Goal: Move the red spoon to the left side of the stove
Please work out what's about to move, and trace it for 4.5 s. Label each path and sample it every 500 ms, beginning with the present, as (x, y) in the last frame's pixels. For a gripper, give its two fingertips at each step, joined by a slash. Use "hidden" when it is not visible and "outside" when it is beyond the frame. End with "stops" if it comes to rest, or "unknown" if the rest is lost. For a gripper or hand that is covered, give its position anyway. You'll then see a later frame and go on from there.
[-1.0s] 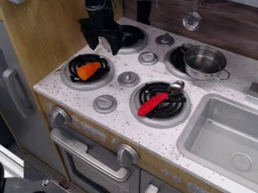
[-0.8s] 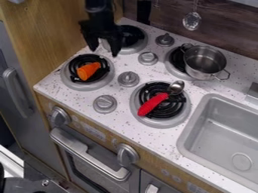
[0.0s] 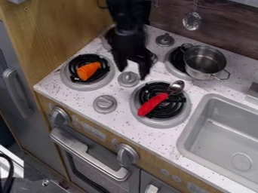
red-handled metal spoon: (160, 98) (160, 98) (160, 98) (161, 99) (164, 95) (160, 77) (144, 53) (142, 54) (139, 55) (137, 56)
black robot gripper: (121, 71)/(143, 79) (142, 77)/(162, 90) (142, 93)/(162, 108) (145, 100)/(163, 112) (150, 98)/(165, 106) (149, 81)/(161, 88) (133, 56)/(144, 63) (129, 55)/(143, 63) (126, 54)/(141, 63) (123, 54)/(141, 64)

